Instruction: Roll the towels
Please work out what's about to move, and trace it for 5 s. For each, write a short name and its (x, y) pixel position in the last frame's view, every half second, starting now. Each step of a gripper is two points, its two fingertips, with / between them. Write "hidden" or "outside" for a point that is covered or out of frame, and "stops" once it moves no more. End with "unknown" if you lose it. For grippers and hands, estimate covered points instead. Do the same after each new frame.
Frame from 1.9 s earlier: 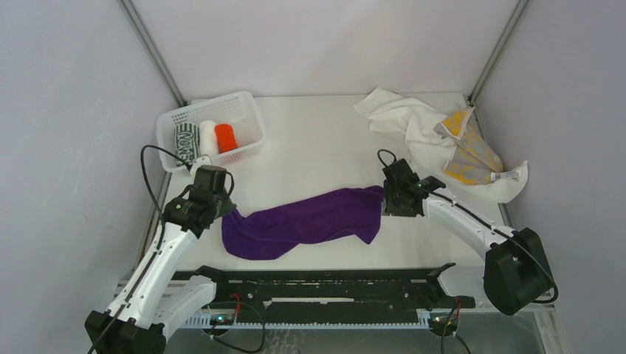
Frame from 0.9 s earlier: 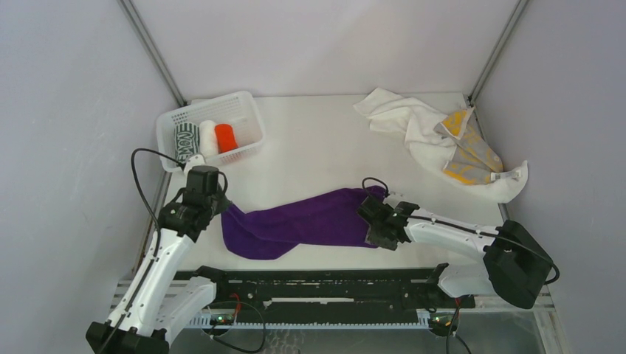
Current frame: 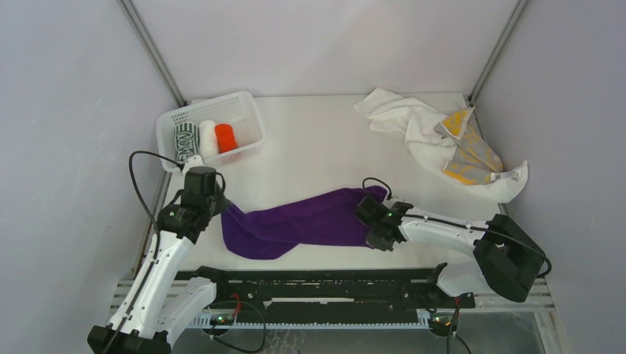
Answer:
purple towel: (305, 223) (290, 207) (317, 182) (321, 232) (327, 226) (331, 220) (331, 217) (331, 219) (331, 225) stops
robot's left gripper: (221, 199)/(221, 199) (208, 176)/(208, 176) (183, 171)/(183, 171) (196, 192)/(196, 192) (249, 185)/(249, 185) (247, 170)/(257, 161) (252, 198)/(264, 190) (251, 228)/(262, 219) (242, 242)/(254, 231) (234, 203)/(248, 195) (240, 195)/(250, 190)
robot's right gripper: (375, 245)/(375, 246) (404, 185)/(404, 185) (440, 166)/(440, 167) (441, 178)/(441, 179) (409, 184)/(409, 184) (412, 161)/(417, 165) (408, 176)/(417, 182) (399, 219)/(410, 227) (399, 221)/(415, 235) (404, 192)/(422, 201) (403, 186)/(420, 193)

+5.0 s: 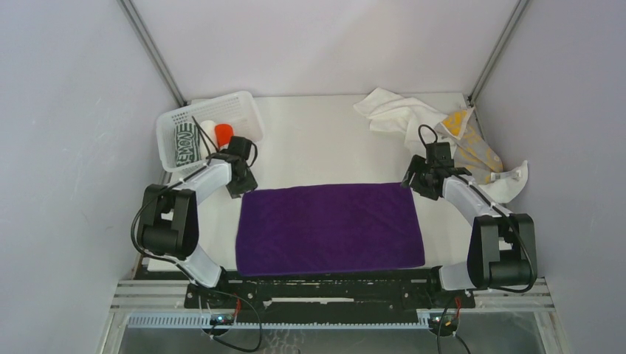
purple towel: (331, 229) (331, 229) (331, 229) (331, 229) (331, 229) (331, 229) (330, 229) (330, 228) (330, 228) (329, 227) (329, 196)
robot's left gripper: (240, 195)/(250, 190) (238, 197)/(249, 191) (235, 194)/(247, 194) (240, 191)/(251, 195) (246, 192)/(250, 195) (247, 192)/(247, 192) (246, 192)/(246, 192) (244, 192)/(244, 192) (244, 192)/(244, 192) (244, 191)/(244, 191) (241, 164)/(241, 164)
robot's right gripper: (403, 186)/(420, 193) (403, 184)/(420, 191) (399, 181)/(417, 187) (399, 179)/(416, 184) (399, 179)/(416, 184) (396, 169)/(415, 172) (403, 177)/(414, 175) (402, 182)/(410, 180) (402, 184)/(407, 182) (404, 182)/(404, 182) (409, 149)/(409, 148)

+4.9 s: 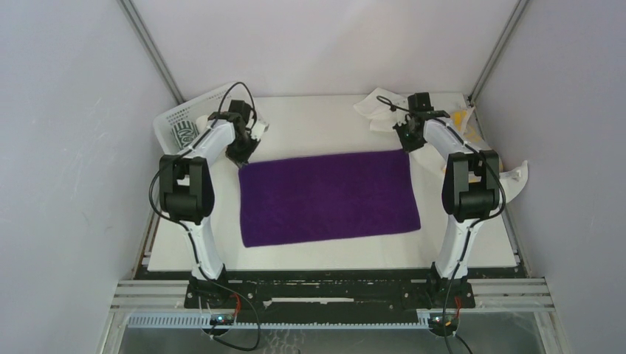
purple towel: (329, 197) (329, 193) (330, 197) (330, 204) (330, 208) stops
robot's left gripper: (241, 167)/(241, 167) (240, 161)/(240, 161) (239, 176)/(239, 176) (233, 191)/(233, 191) (233, 196)/(233, 196) (237, 206)/(237, 206) (238, 211)/(239, 212) (238, 214)/(241, 216) (236, 210)/(245, 214) (236, 198)/(252, 196) (246, 204)/(260, 197)
robot's right gripper: (408, 152)/(408, 152) (412, 150)/(412, 150) (417, 159)/(418, 159) (422, 175)/(423, 175) (426, 188)/(427, 188) (426, 193)/(426, 193) (426, 200)/(426, 200) (426, 201)/(427, 201) (419, 197)/(435, 202) (410, 190)/(427, 195) (410, 187)/(428, 194)

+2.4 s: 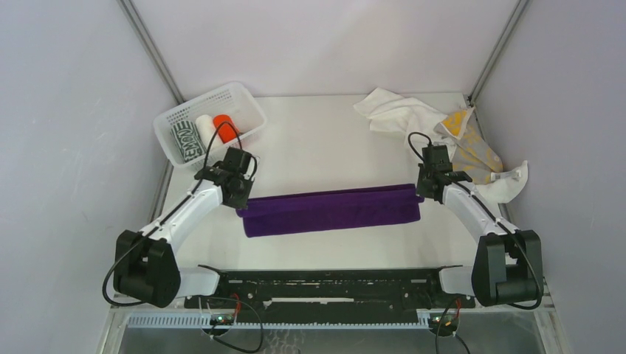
robot's left gripper: (237, 205)/(237, 205) (238, 211)/(239, 211) (238, 214)/(241, 215) (237, 212)/(244, 216) (239, 195)/(255, 195) (244, 204)/(259, 197) (253, 196)/(267, 189) (252, 171)/(265, 166) (253, 198)/(267, 193) (258, 183)/(271, 179) (247, 178)/(258, 176)
robot's right gripper: (426, 192)/(426, 192) (426, 199)/(426, 200) (426, 200)/(427, 200) (421, 200)/(434, 203) (409, 189)/(426, 194) (410, 187)/(429, 194) (414, 188)/(431, 196) (412, 189)/(429, 197) (406, 192)/(424, 198) stops

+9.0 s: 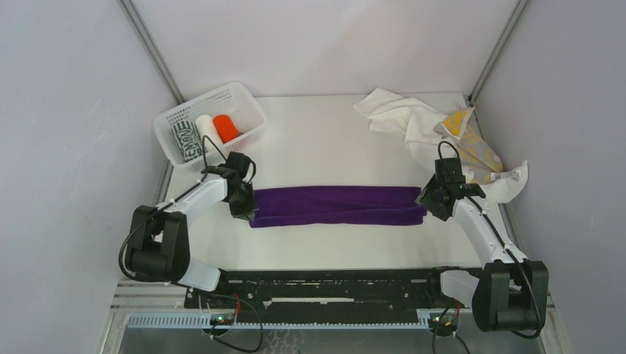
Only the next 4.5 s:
robot's left gripper: (253, 219)/(253, 219) (253, 218)/(253, 218) (252, 215)/(252, 215) (252, 215)/(252, 215) (247, 222)/(247, 222) (245, 230)/(251, 223) (247, 229)/(250, 223) (249, 227)/(249, 227) (237, 207)/(237, 207) (234, 172)/(234, 172)
robot's right gripper: (420, 204)/(433, 213) (419, 203)/(428, 214) (422, 208)/(427, 216) (424, 213)/(425, 213) (423, 215)/(423, 215) (421, 218)/(421, 218) (418, 216)/(418, 216) (418, 215)/(418, 216) (422, 195)/(422, 195) (418, 166)/(418, 166)

